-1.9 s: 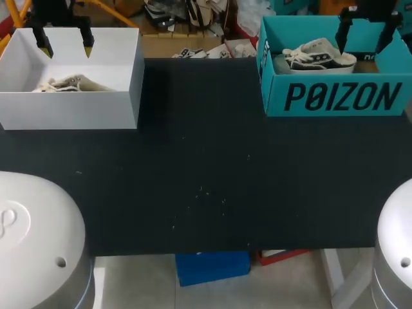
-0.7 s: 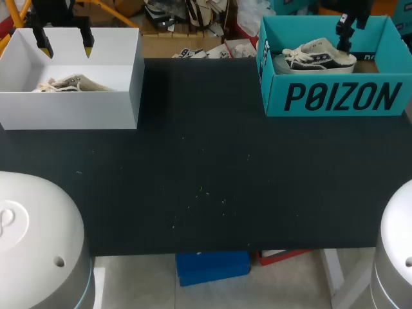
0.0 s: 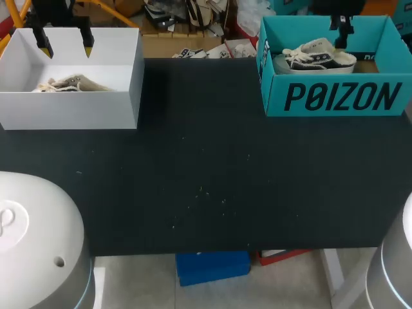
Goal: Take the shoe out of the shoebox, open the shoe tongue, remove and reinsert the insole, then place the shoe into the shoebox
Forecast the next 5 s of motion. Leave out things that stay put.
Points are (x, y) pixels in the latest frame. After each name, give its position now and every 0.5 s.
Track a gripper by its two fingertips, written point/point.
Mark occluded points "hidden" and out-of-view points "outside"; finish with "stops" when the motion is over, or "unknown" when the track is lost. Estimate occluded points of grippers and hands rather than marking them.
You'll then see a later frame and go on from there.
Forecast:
black and white canvas sneaker: (315, 62) (315, 62) (315, 62) (315, 62) (315, 62) (315, 61) (315, 60) (318, 54) (324, 39) (308, 35) (277, 38)
robot's right gripper: (334, 51)/(332, 32) (329, 57)/(327, 42) (325, 61)/(323, 49) (321, 63)/(320, 55) (316, 74)/(315, 67) (318, 77)/(316, 70) (318, 73)/(318, 73) (321, 61)/(321, 61) (329, 45)/(329, 45) (329, 27)/(329, 26) (296, 33)/(296, 33)

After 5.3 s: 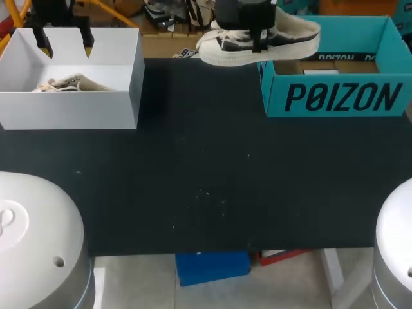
black and white canvas sneaker: (259, 40) (218, 86) (194, 128) (195, 152) (195, 164) stops
robot's right gripper: (261, 52)/(261, 51) (214, 104)/(214, 104) (194, 141)/(195, 141) (198, 165)/(198, 164) (198, 177)/(198, 176) (195, 181)/(196, 174) (191, 171)/(191, 140) (198, 162)/(198, 130) (202, 161)/(202, 129) (218, 166)/(218, 135) (226, 167)/(225, 136)

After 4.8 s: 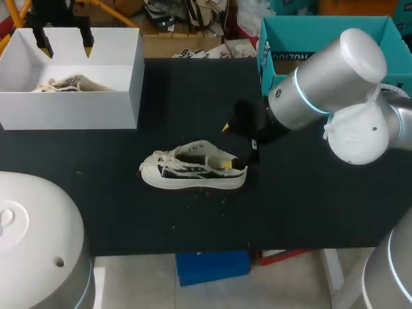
robot's right gripper: (225, 166)/(224, 135) (227, 167)/(226, 136) (227, 167)/(226, 136) (227, 167)/(225, 137) (230, 177)/(231, 147) (232, 181)/(235, 153) (231, 182)/(234, 155) (229, 185)/(231, 159) (224, 186)/(228, 160) (224, 187)/(227, 162) (225, 186)/(227, 163)

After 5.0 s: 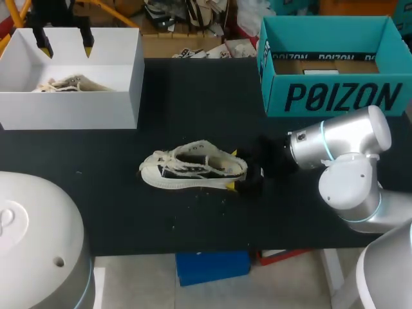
robot's left gripper: (52, 55)/(86, 55) (70, 67)/(105, 69) (78, 78)/(114, 81) (102, 92)/(139, 96) (122, 102)/(158, 108) (148, 117)/(183, 126) (170, 132)/(202, 145) (182, 143)/(211, 159) (184, 149)/(211, 166) (183, 150)/(211, 165) (179, 159)/(207, 173)

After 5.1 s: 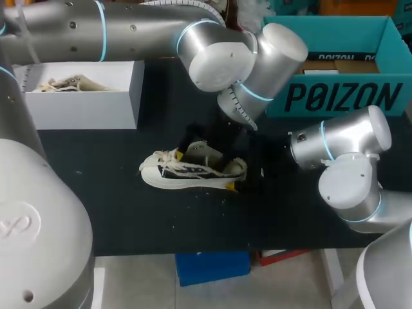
robot's left gripper: (180, 159)/(207, 174) (192, 164)/(200, 168) (196, 159)/(197, 159) (187, 146)/(188, 146) (171, 139)/(172, 139) (163, 147)/(163, 147) (156, 152)/(159, 152) (149, 139)/(175, 146) (170, 118)/(179, 124) (183, 123)/(183, 123) (193, 132)/(193, 132)

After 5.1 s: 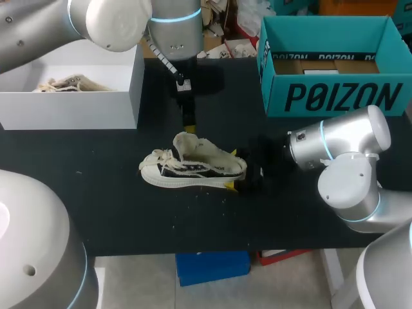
robot's left gripper: (193, 133)/(193, 133) (194, 137)/(194, 137) (201, 153)/(201, 153) (201, 160)/(201, 160) (203, 166)/(203, 166) (203, 171)/(203, 171) (204, 169)/(204, 169) (204, 170)/(204, 170) (203, 179)/(203, 179) (204, 182)/(204, 182) (203, 178)/(203, 183)

